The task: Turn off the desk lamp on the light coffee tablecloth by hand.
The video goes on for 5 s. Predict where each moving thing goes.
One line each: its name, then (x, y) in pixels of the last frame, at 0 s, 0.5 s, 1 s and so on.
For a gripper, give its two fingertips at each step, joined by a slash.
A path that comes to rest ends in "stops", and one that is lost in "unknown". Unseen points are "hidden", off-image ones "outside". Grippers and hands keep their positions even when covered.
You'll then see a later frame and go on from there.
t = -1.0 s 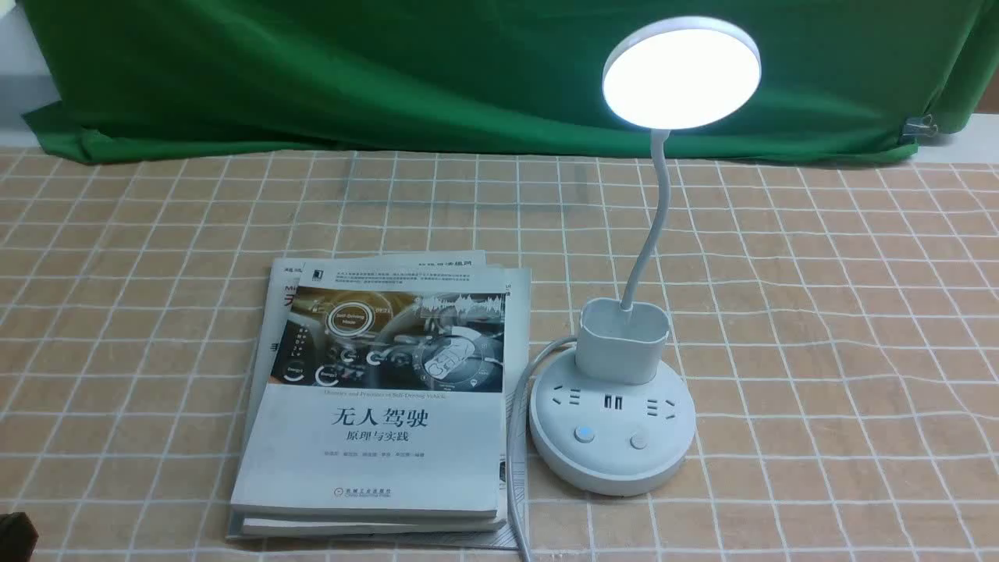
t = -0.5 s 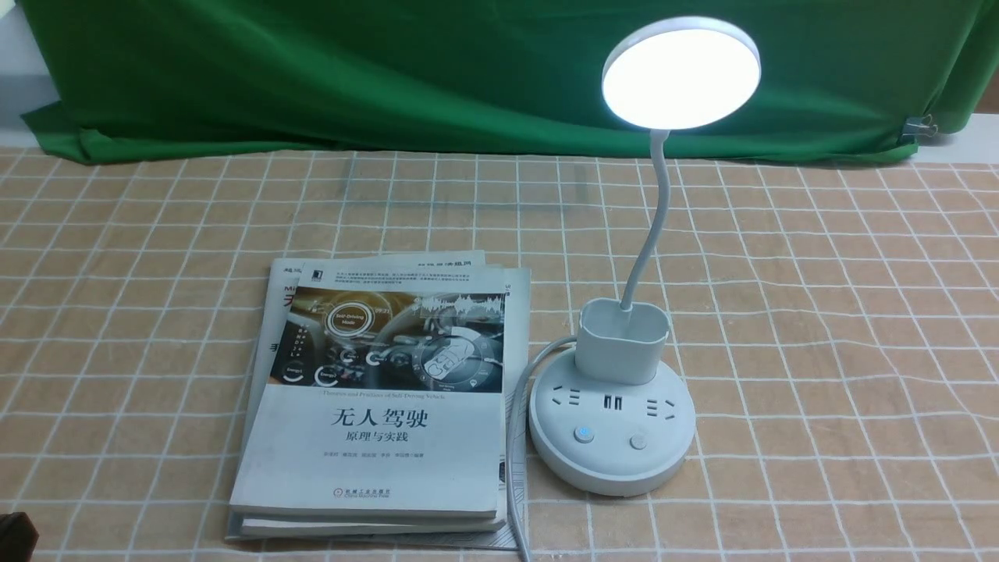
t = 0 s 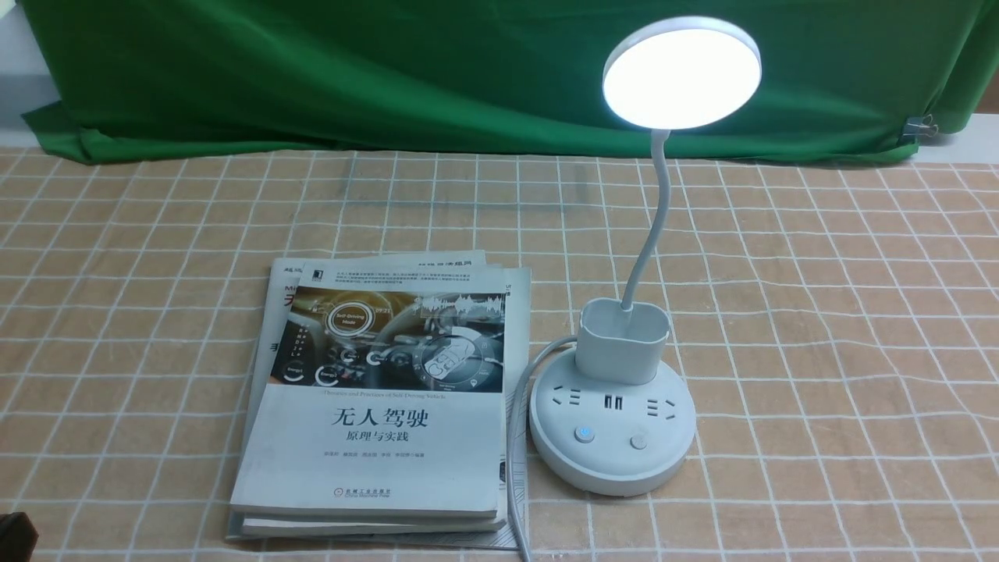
robot's right gripper: outside outside outside outside (917, 500)/(922, 500) (683, 453)/(688, 452) (633, 427)/(638, 426) (633, 434)/(638, 433) (635, 435)/(639, 434) (633, 420)/(637, 419) (635, 434)/(639, 433)

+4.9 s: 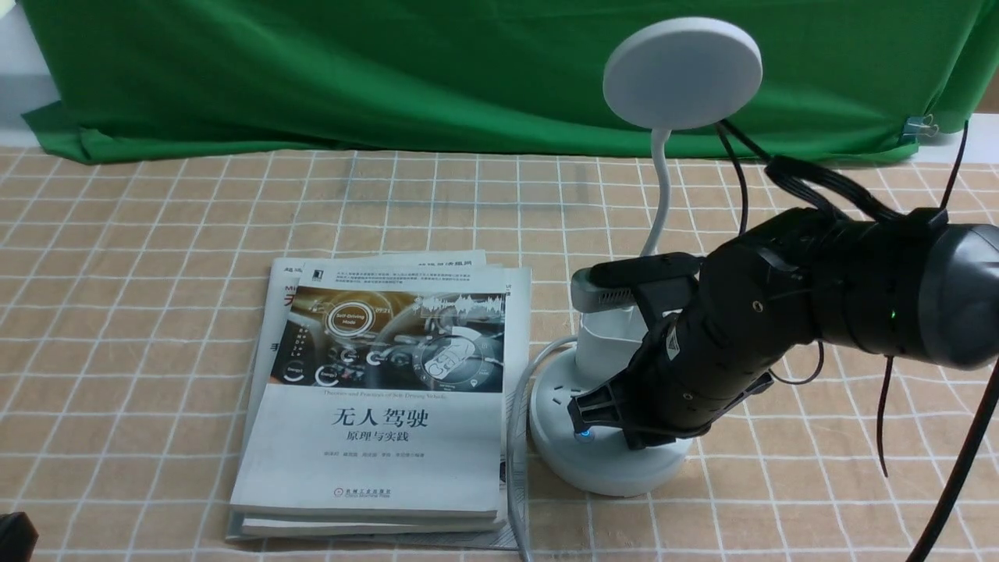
robot's right gripper: (634, 437)/(638, 436) (639, 405)/(644, 404) (669, 406)/(674, 405) (805, 489)/(812, 487) (854, 415)/(858, 414) outside outside outside outside stops

